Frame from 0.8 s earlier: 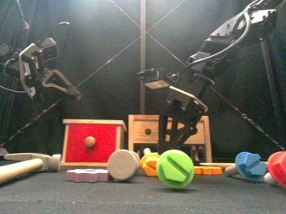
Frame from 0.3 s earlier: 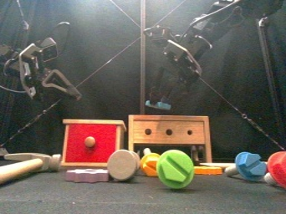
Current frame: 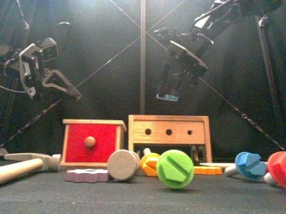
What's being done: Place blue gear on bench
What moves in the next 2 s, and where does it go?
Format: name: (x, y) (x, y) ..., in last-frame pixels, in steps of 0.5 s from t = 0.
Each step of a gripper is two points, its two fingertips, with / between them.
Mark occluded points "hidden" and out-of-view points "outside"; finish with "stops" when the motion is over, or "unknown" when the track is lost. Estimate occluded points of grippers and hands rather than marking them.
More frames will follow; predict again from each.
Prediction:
blue gear: (168, 97) (181, 105) (184, 109) (187, 113) (189, 116)
right gripper: (161, 96)/(172, 97) (174, 105)/(187, 105) (177, 108)/(190, 108) (179, 112)/(193, 112) (181, 115)/(195, 115)

